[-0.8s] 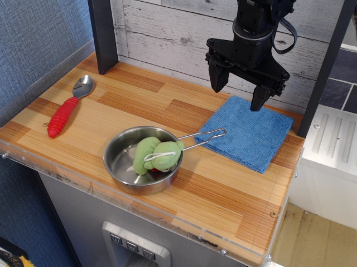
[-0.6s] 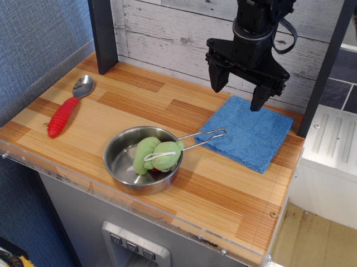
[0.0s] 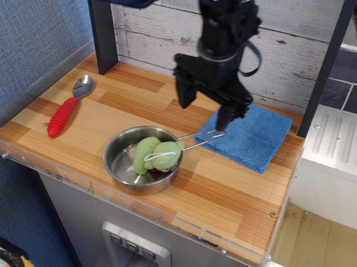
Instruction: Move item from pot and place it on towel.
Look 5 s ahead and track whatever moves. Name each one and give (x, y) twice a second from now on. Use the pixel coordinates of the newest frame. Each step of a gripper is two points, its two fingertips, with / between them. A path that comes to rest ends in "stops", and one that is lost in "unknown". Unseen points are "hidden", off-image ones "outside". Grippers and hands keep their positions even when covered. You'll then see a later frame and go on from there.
green plush toy: (157, 156) (156, 156) (151, 159) (144, 161) (145, 158) (145, 156) (139, 149) (189, 123) (235, 112) (254, 121) (258, 127)
steel pot with wire handle: (144, 160) (144, 160) (144, 160) (144, 159) (144, 157) (143, 154) (138, 151) stops
black robot gripper: (184, 107)/(220, 131) (147, 119)/(182, 143) (126, 134)/(160, 159) (117, 148)/(151, 172) (125, 152)/(156, 173) (130, 153)/(158, 171) (119, 141)/(143, 157) (167, 115)/(190, 130) (214, 104)/(235, 119) (231, 112)/(257, 128) (230, 118)/(262, 136)

